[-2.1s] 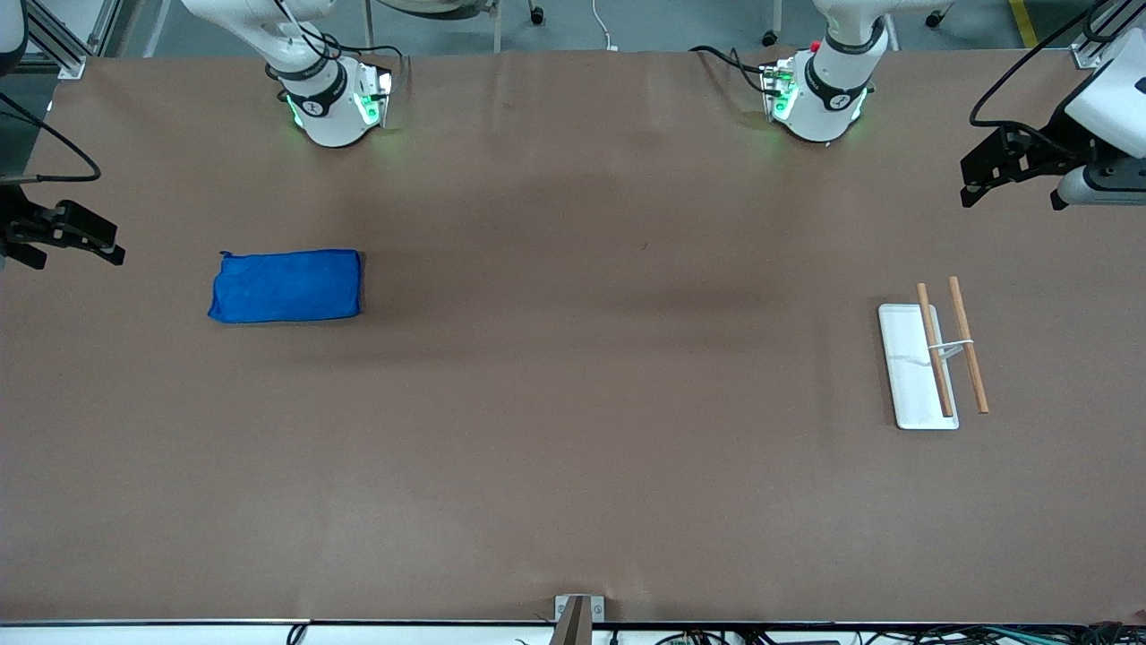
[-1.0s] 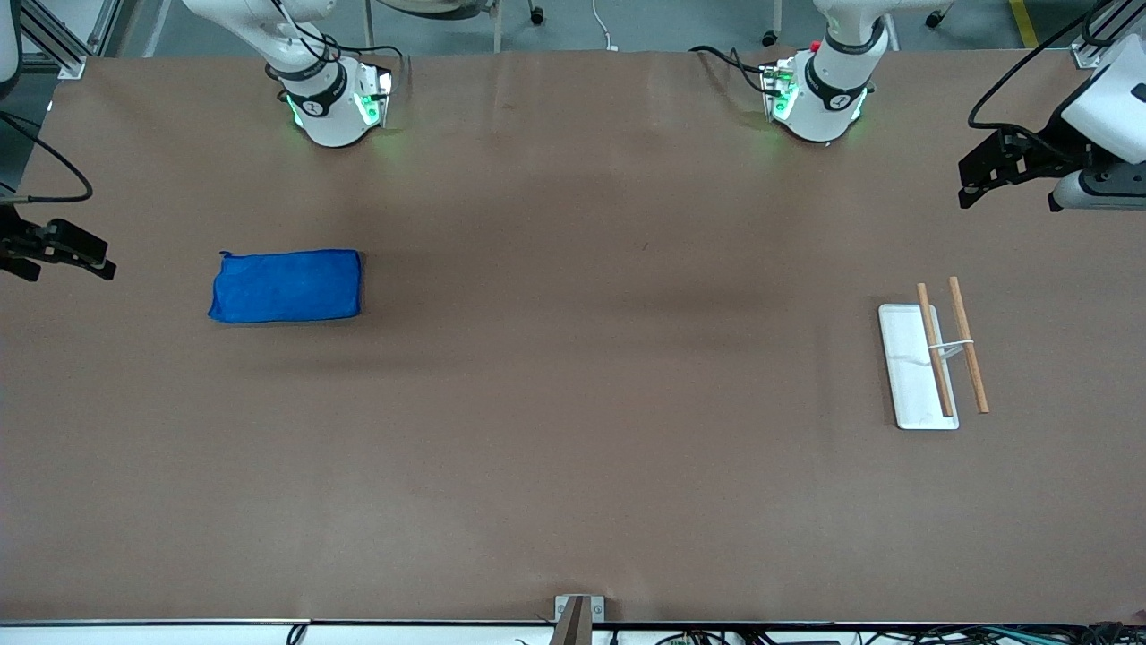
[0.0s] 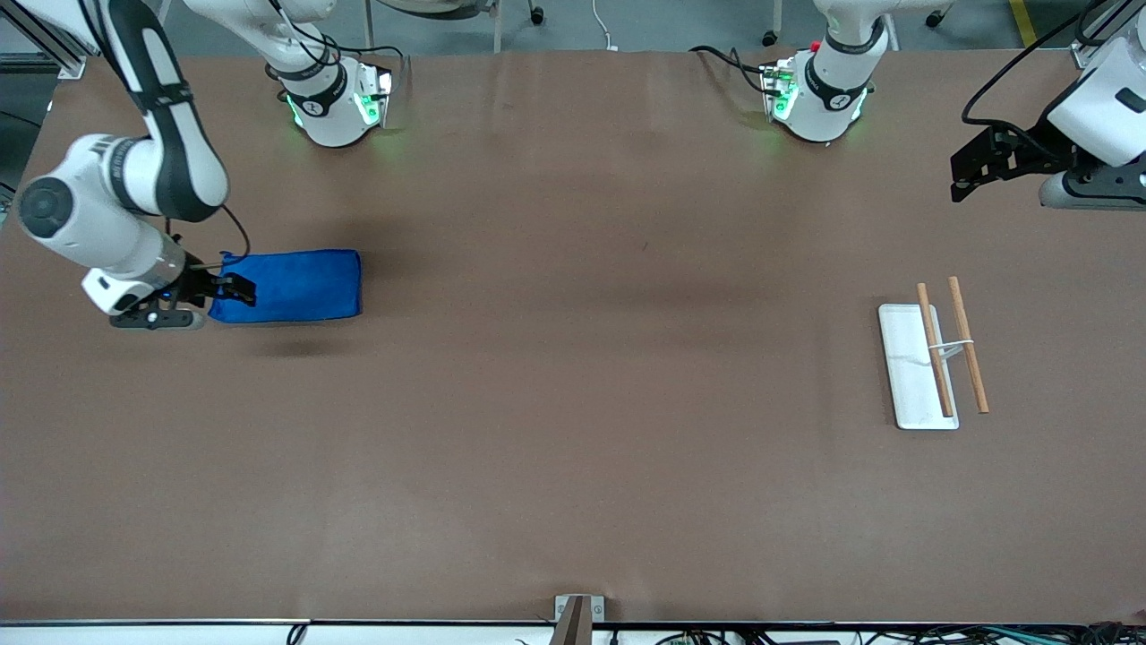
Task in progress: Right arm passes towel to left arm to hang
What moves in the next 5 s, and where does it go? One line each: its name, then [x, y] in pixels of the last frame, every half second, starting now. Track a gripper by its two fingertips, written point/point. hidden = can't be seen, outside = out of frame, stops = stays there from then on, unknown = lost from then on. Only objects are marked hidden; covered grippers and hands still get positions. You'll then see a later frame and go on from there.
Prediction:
blue towel: [286, 287] [286, 287] [288, 287] [291, 287] [292, 288] [295, 290] [299, 291] [337, 288] [399, 281] [460, 275] [511, 267]
robot's left gripper: [956, 197]/[1036, 200] [949, 195]/[1030, 199] [940, 191]/[1020, 196] [940, 186]/[1020, 191] [936, 185]/[1016, 191] [932, 184]/[1012, 191] [936, 189]/[1016, 195] [879, 213]/[944, 228] [784, 252]/[815, 281] [729, 270]/[729, 317] [683, 272]/[673, 310]
robot's right gripper: [201, 301]/[249, 301] [252, 302]/[295, 300] [258, 295]/[301, 293] [263, 288]/[303, 286] [275, 290]/[292, 289] [280, 277]/[284, 277] [284, 276]/[288, 275] [295, 286]/[299, 285] [362, 285]/[364, 284] [447, 261]/[449, 260] [536, 253]/[537, 252]

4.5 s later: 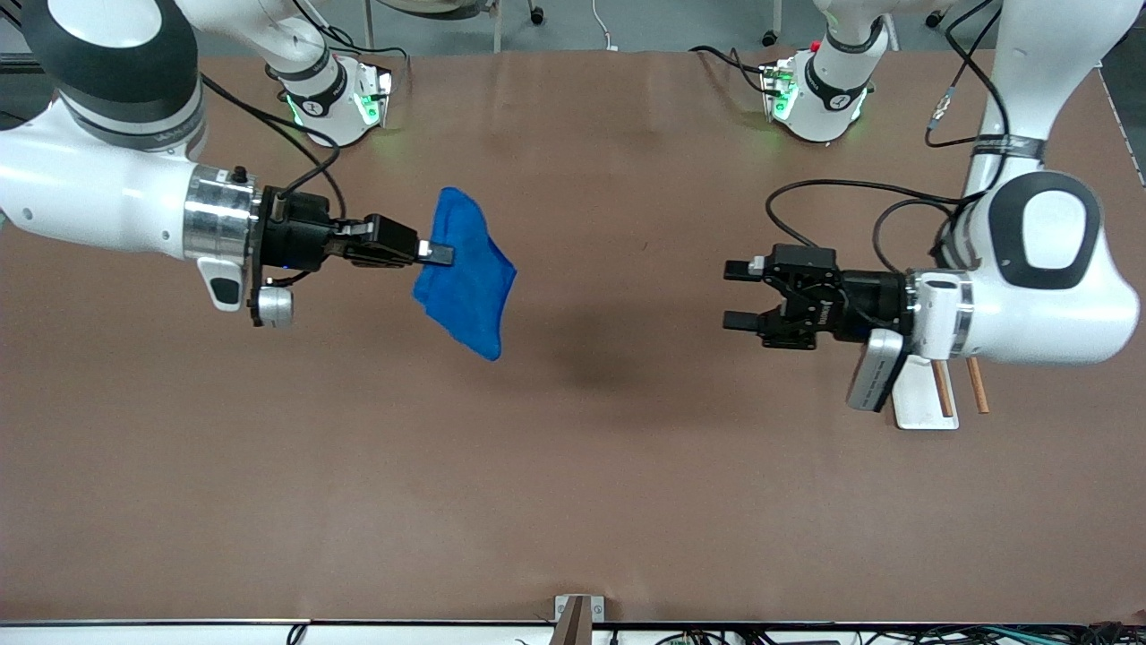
blue towel: [466, 274] [515, 266] [565, 258] [591, 260] [601, 264] [606, 260] [610, 267] [610, 298] [647, 343] [738, 363] [779, 377]
robot's left gripper: [723, 270]/[721, 316] [681, 276]/[670, 312] [655, 294]/[642, 320] [635, 283]/[624, 307] [618, 281]/[605, 301] [620, 283]/[610, 299] [624, 294]/[621, 298] [636, 302]/[636, 302] [675, 317]/[675, 318] [741, 341]/[741, 341] [793, 353]/[794, 353]
robot's right gripper: [455, 258]/[456, 257] [543, 251]/[544, 251] [577, 236]/[577, 236] [585, 243]/[585, 242] [599, 245]/[599, 244] [607, 239]/[608, 239] [610, 244]/[610, 244] [584, 266]/[588, 265] [467, 334]/[480, 337] [282, 339]/[323, 342] [142, 319]/[204, 327]

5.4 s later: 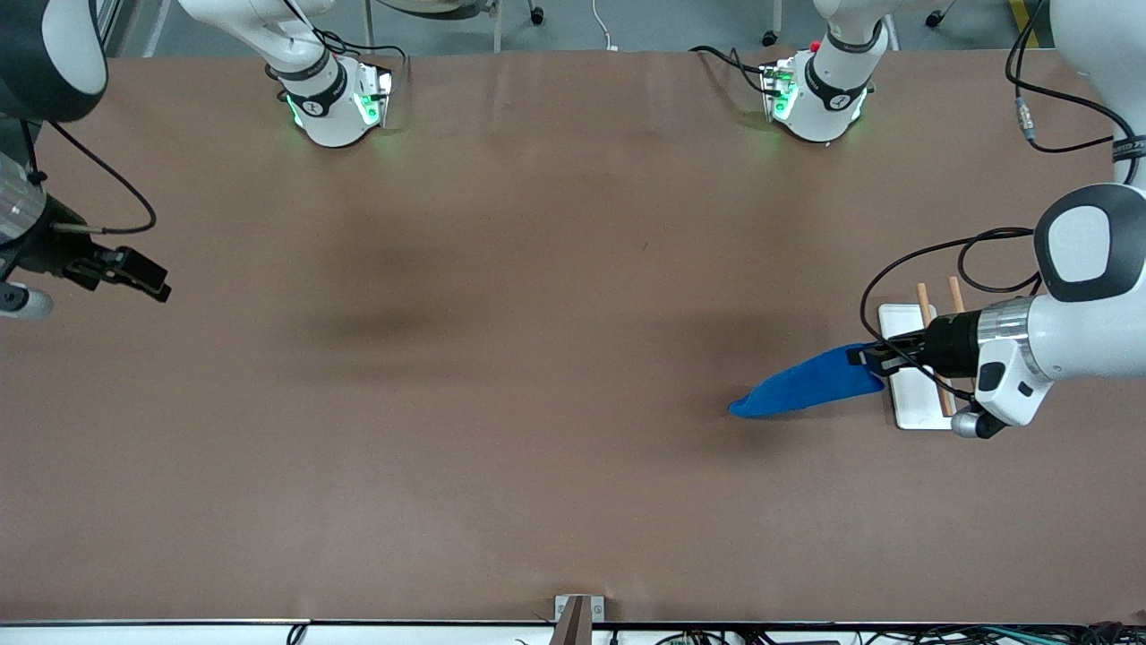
blue towel: [811, 382] [829, 353] [847, 340] [895, 339] [914, 343] [937, 349] [965, 353] [978, 353] [946, 357] [935, 358] [935, 358]
robot's left gripper: [849, 356]/[850, 356] [871, 329]/[872, 328] [898, 314]/[898, 313] [947, 312]/[948, 311] [965, 314]/[966, 314] [999, 321]/[1000, 320] [1048, 329]/[1048, 328] [1073, 337]/[1074, 336] [1064, 343]/[1079, 339] [1076, 354]/[1128, 347] [1081, 345]/outside
robot's right gripper: [98, 283]/[163, 294] [73, 262]/[142, 264] [30, 269]/[103, 272] [18, 262]/[90, 267] [23, 264]/[96, 268] [39, 266]/[112, 268] stops

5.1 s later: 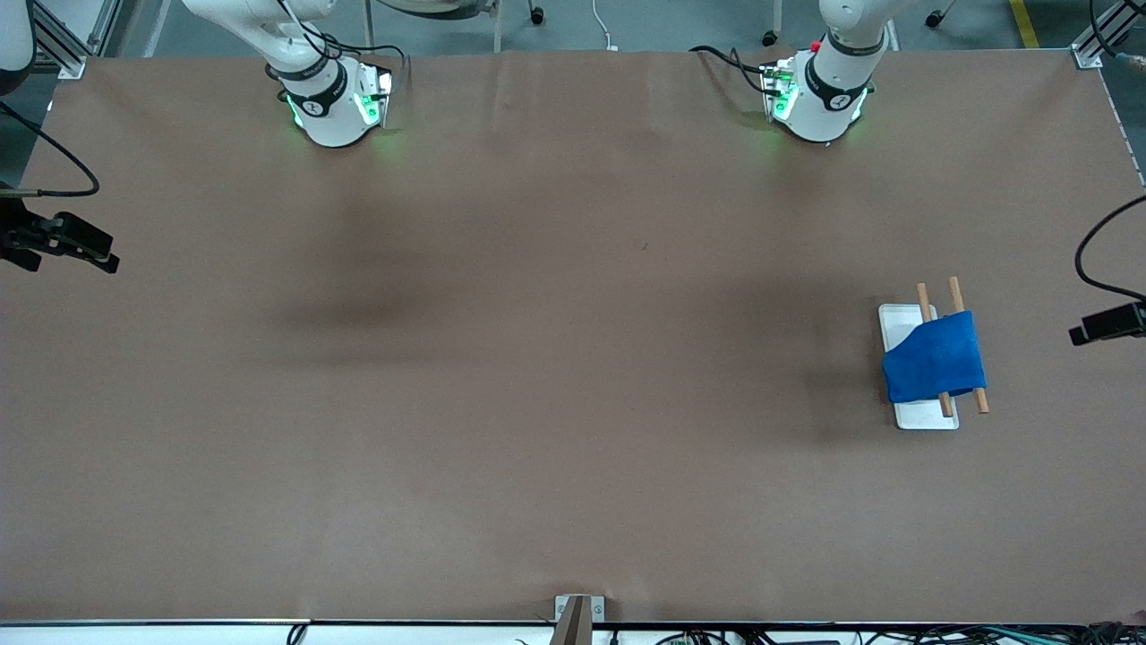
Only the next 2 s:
robot's left gripper: [1073, 338]/[1141, 332] [1015, 289]/[1090, 287] [1007, 260]/[1089, 259] [961, 207]/[1042, 207] [956, 186]/[1035, 185]

